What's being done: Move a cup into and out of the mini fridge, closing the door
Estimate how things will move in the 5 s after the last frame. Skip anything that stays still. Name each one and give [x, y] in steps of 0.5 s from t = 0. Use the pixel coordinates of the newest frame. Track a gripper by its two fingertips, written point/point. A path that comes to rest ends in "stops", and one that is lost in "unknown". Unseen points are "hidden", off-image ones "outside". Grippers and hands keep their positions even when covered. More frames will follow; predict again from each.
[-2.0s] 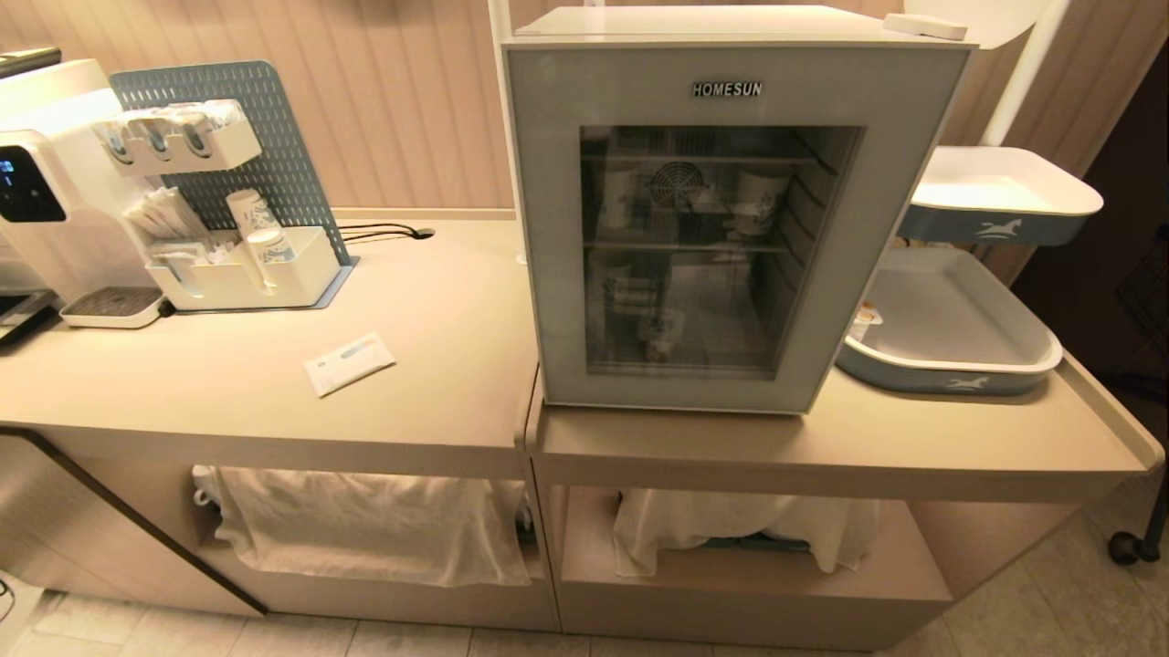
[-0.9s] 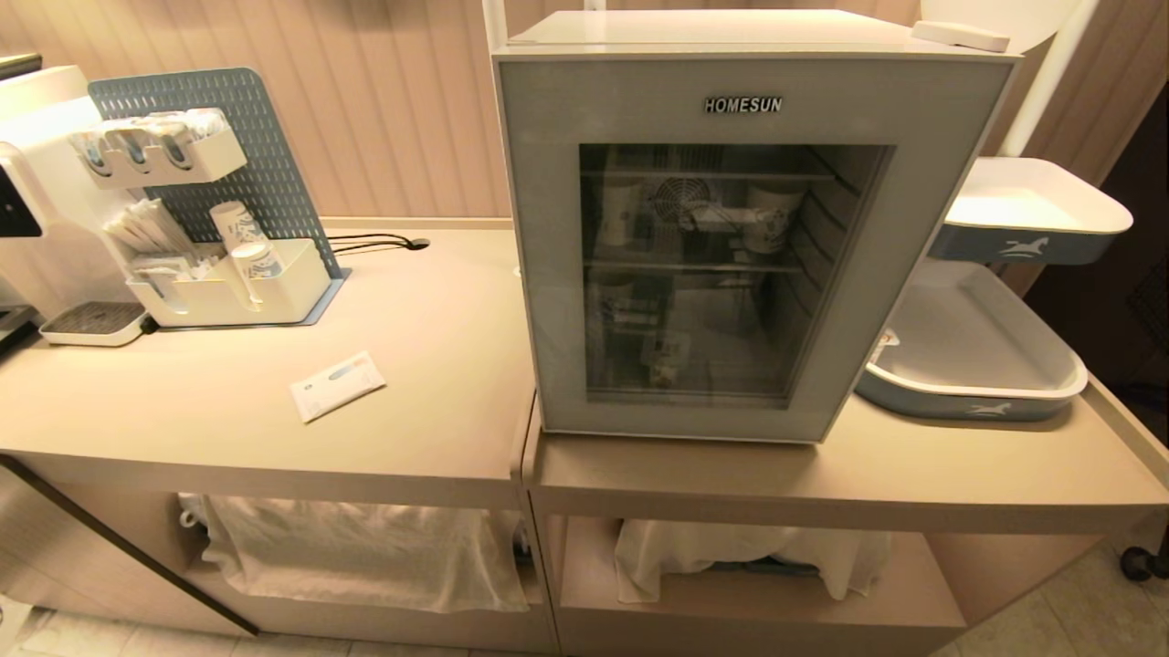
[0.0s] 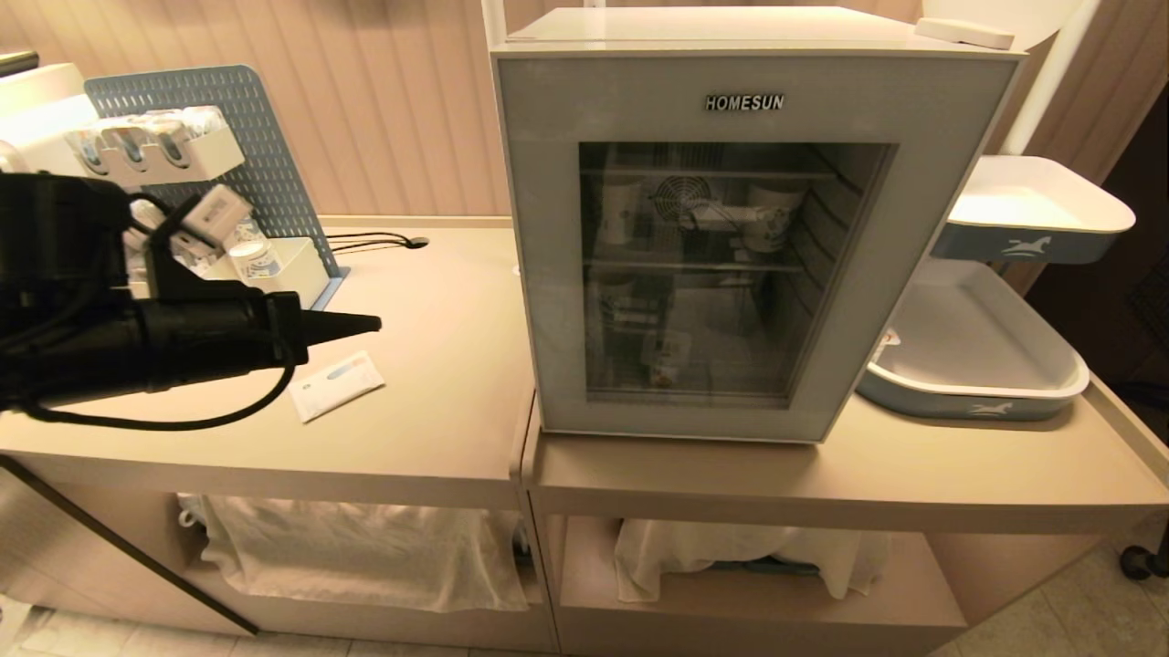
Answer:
mini fridge glass door: [723, 257] [723, 257] [723, 257] [725, 257] [728, 258] [733, 264] [741, 278] [779, 298] [816, 318] [833, 327] [826, 323]
robot's left gripper: [358, 315]/[373, 312] [458, 298]/[486, 312] [517, 284]/[550, 314] [523, 297]/[560, 330] [539, 301]/[578, 337] [546, 323]/[585, 366] [559, 352]/[599, 427] [639, 431]/[684, 600] [661, 489]/outside [531, 388]/[607, 443] [551, 378]/[592, 399]

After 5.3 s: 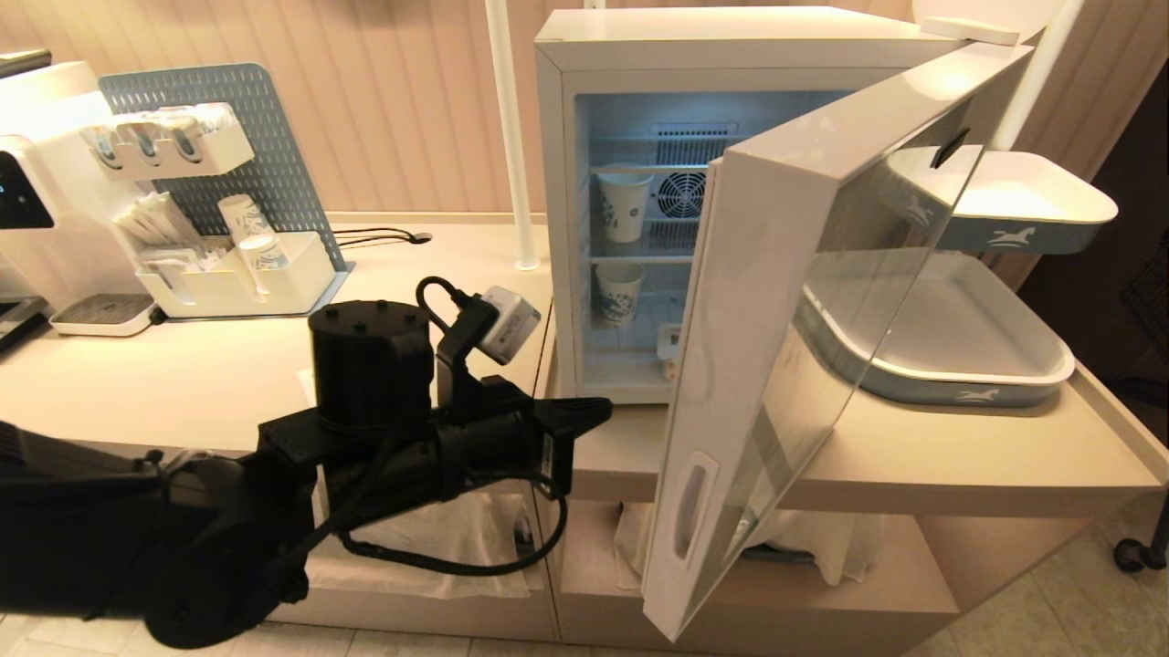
mini fridge glass door: [822, 321] [899, 338] [975, 354] [1026, 365] [1026, 365] [1026, 365] [1026, 365] [1025, 364] [1010, 349] [968, 305] [976, 290]
small sealed yogurt cup: [680, 352] [680, 352] [680, 352] [680, 352] [680, 352] [680, 352] [680, 352] [679, 351] [676, 336] [665, 298] [686, 284]
robot's left gripper: [610, 401]/[612, 402] [737, 479]/[741, 482] [902, 612]/[907, 618] [752, 467]/[756, 470] [154, 236]/[159, 236] outside outside outside outside stops

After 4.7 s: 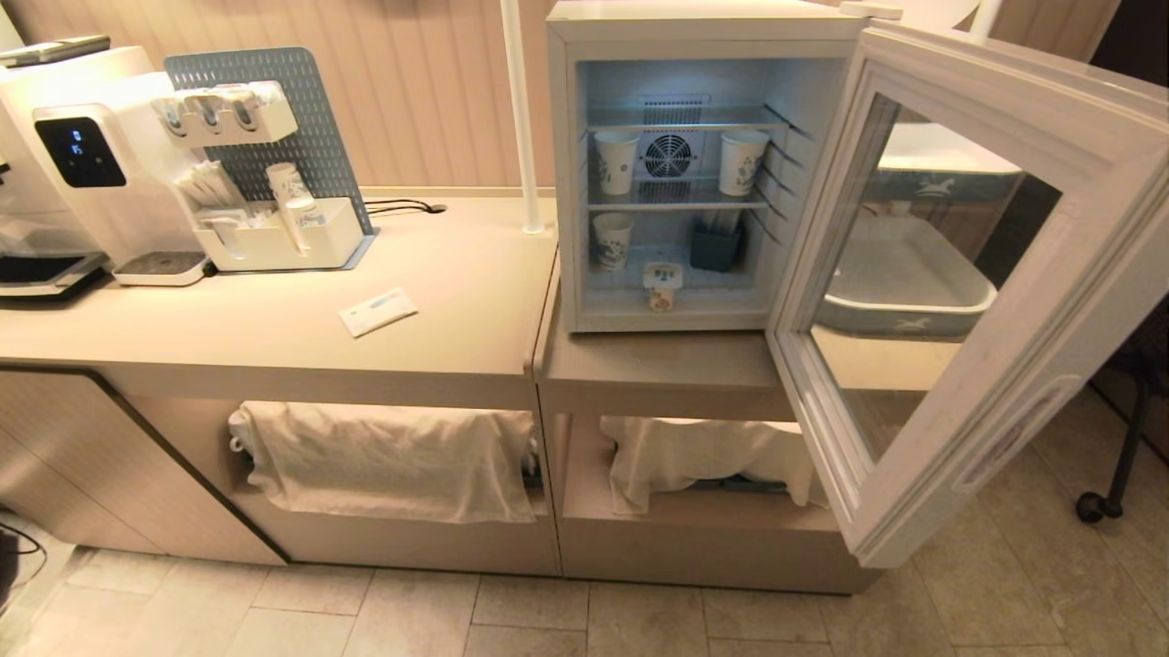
mini fridge glass door: [955, 292] [986, 290] [1016, 287] [1037, 287] [1056, 299] [1080, 345] [1093, 391] [1098, 411] stops
small sealed yogurt cup: [661, 287] [698, 283] [734, 280] [763, 279] [786, 288] [809, 320] [829, 349] [841, 358] [848, 351] stops
robot's right gripper: outside outside outside outside outside outside outside outside outside outside [1023, 536]/[1054, 529]

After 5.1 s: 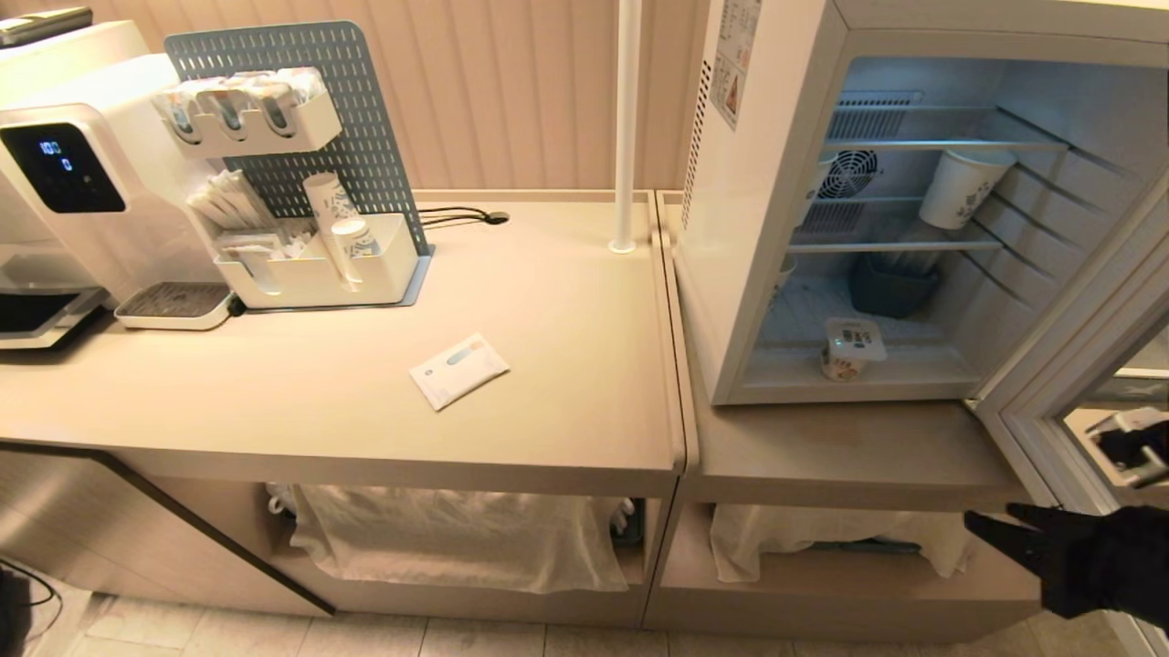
small sealed yogurt cup: [851, 349] [851, 349] [851, 349] [851, 349] [851, 349] [851, 349] [854, 348] [871, 346] [982, 339] [1094, 331] hidden
robot's right gripper: [970, 527]/[1014, 516] [857, 483]/[927, 471] [824, 425]/[903, 423] [819, 389]/[900, 390] [822, 361]/[904, 363] [808, 354]/[886, 354] [822, 356]/[865, 356] [843, 353]/[866, 353] [867, 360]/[893, 360] [985, 336]/[1021, 338] outside

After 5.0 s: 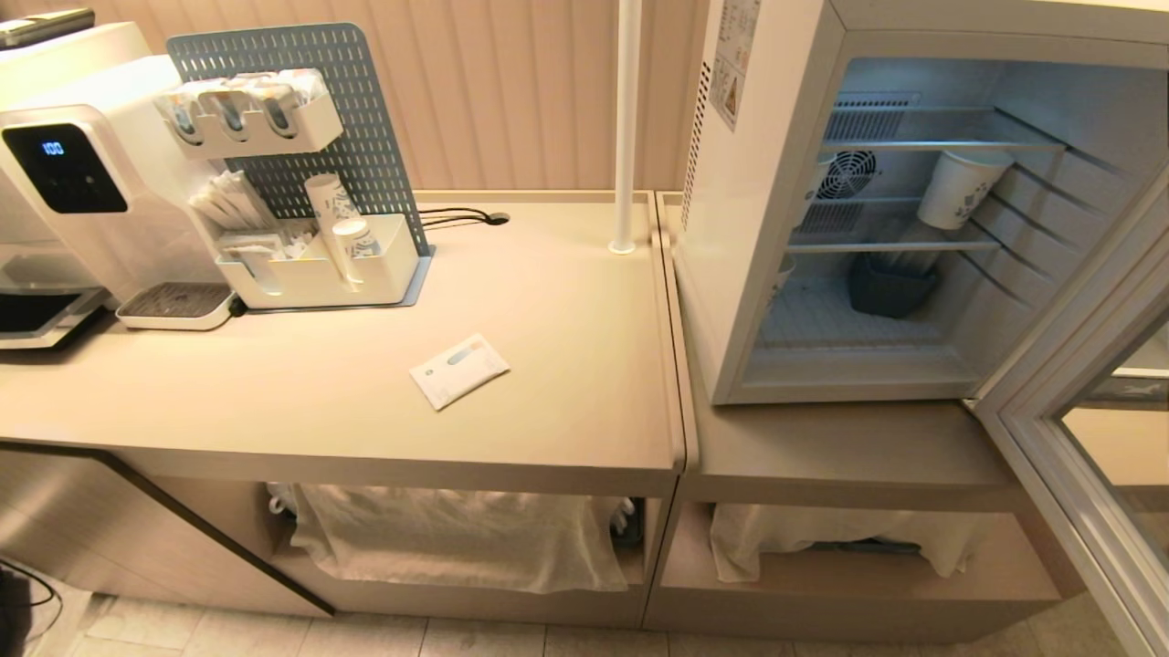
mini fridge glass door: [1100, 416] [1100, 416] [1100, 416] [1100, 416] [1100, 416] [1100, 416] [1100, 416] [1091, 406] [1082, 398] [1076, 399] [1069, 398]

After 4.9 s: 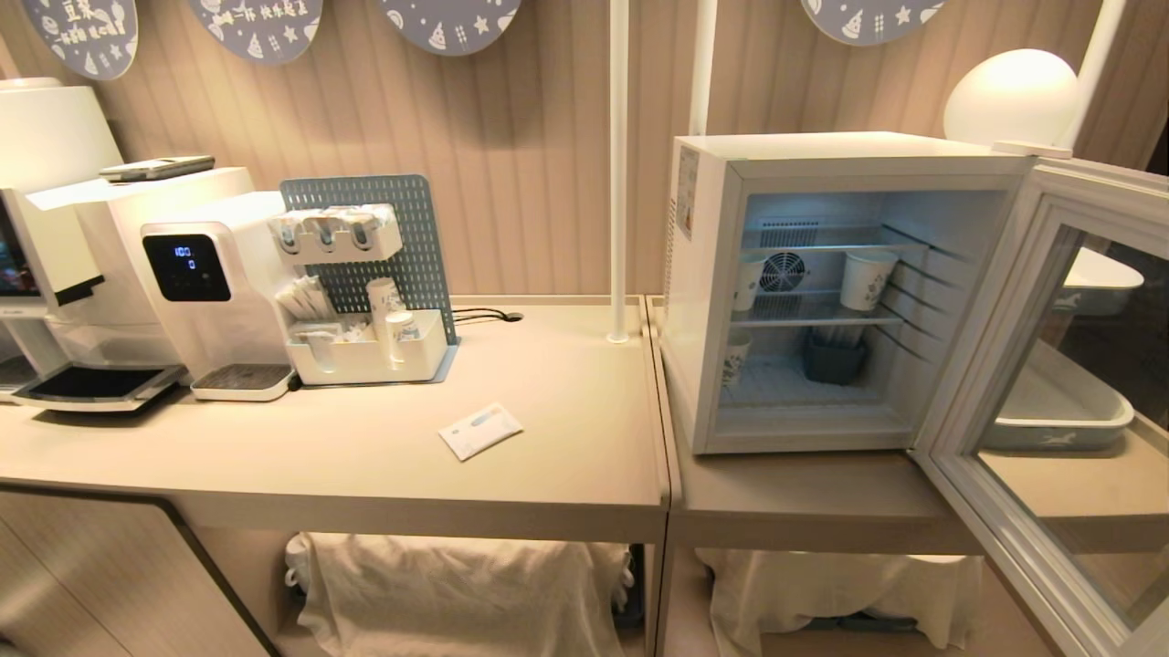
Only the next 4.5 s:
mini fridge glass door: [1070, 400] [1048, 381] [1037, 374] [1062, 379] [1086, 367] [1109, 361] [1127, 376] [1144, 398] [1160, 430] hidden

